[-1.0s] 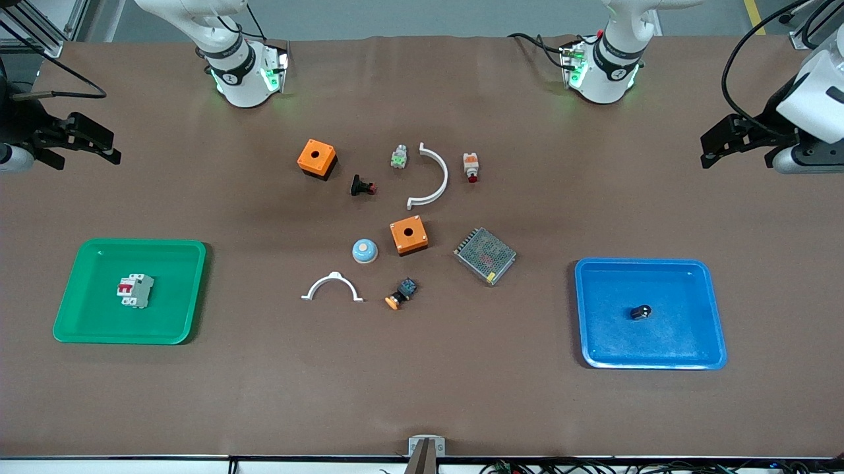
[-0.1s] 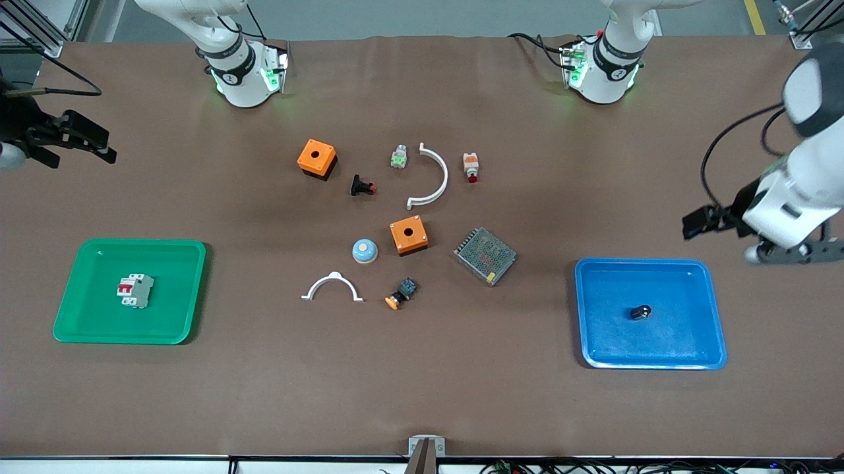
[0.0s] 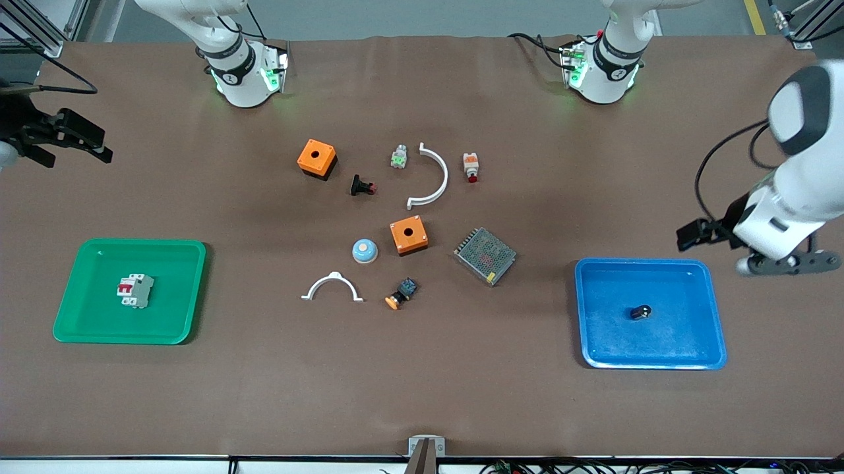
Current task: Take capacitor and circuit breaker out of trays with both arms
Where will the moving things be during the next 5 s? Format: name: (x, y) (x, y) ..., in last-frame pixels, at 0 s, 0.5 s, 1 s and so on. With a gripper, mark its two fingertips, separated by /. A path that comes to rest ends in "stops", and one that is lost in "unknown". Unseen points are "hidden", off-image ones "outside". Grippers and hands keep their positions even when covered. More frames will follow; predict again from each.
small black cylindrical capacitor: (641, 312) (641, 312) (641, 312) (641, 312) (635, 305) (616, 283) (533, 252) (467, 234) hidden hidden hidden
white circuit breaker with red switch: (135, 290) (135, 290) (135, 290) (135, 290) (135, 290) (135, 290) (135, 290) (127, 288) (171, 269) (231, 245) (270, 232)
robot's left gripper: (681, 247)/(729, 245) (649, 283)/(686, 280) (638, 309)/(666, 306) (631, 314)/(654, 312) (636, 314)/(648, 313) (625, 291)/(639, 290) (531, 253)/(545, 249) (473, 235)/(485, 229) (453, 218)/(464, 211) (447, 221)/(458, 213) (446, 231)/(472, 210)
robot's right gripper: (56, 163)/(109, 159) (80, 210)/(128, 207) (73, 258)/(117, 259) (78, 276)/(117, 277) (96, 286)/(133, 286) (110, 293)/(145, 292) (121, 293)/(147, 292) (120, 294)/(135, 293) (141, 269)/(158, 267) (221, 247)/(237, 247) (274, 226)/(289, 228)

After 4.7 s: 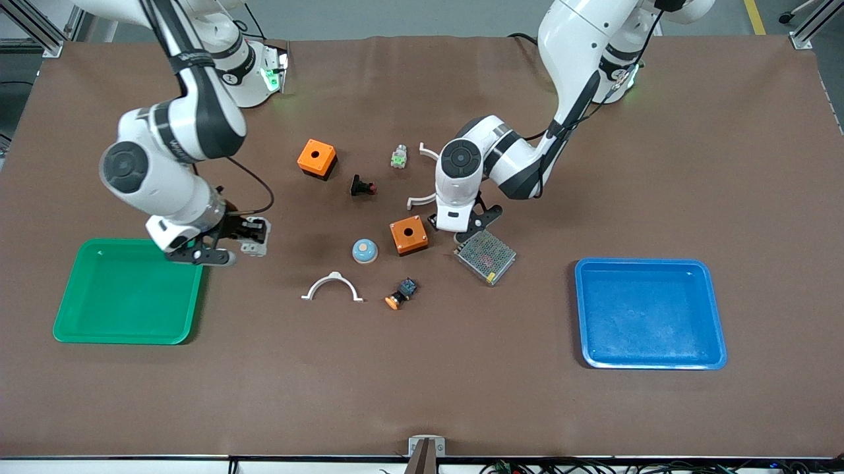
white circuit breaker with red switch: (255, 236) (280, 229) (305, 222) (324, 217) stops
robot's left gripper: (443, 224)/(461, 211) (467, 242)/(497, 220) (544, 253)/(583, 233) (647, 234)/(695, 222) (739, 183)/(798, 179) (754, 164)/(813, 160) (751, 164)/(811, 160) (745, 163)/(804, 160) (726, 163)/(785, 159) (716, 163)/(774, 159) (712, 161)/(769, 158)
robot's right gripper: (245, 239)/(261, 239) (290, 220)/(304, 221) (311, 215)/(325, 215) (311, 219)/(332, 220) (285, 223)/(320, 224) (183, 224)/(226, 223) (83, 218)/(131, 219) (61, 218)/(111, 219) (62, 223)/(113, 222) (62, 209)/(113, 207) (45, 172)/(97, 171)

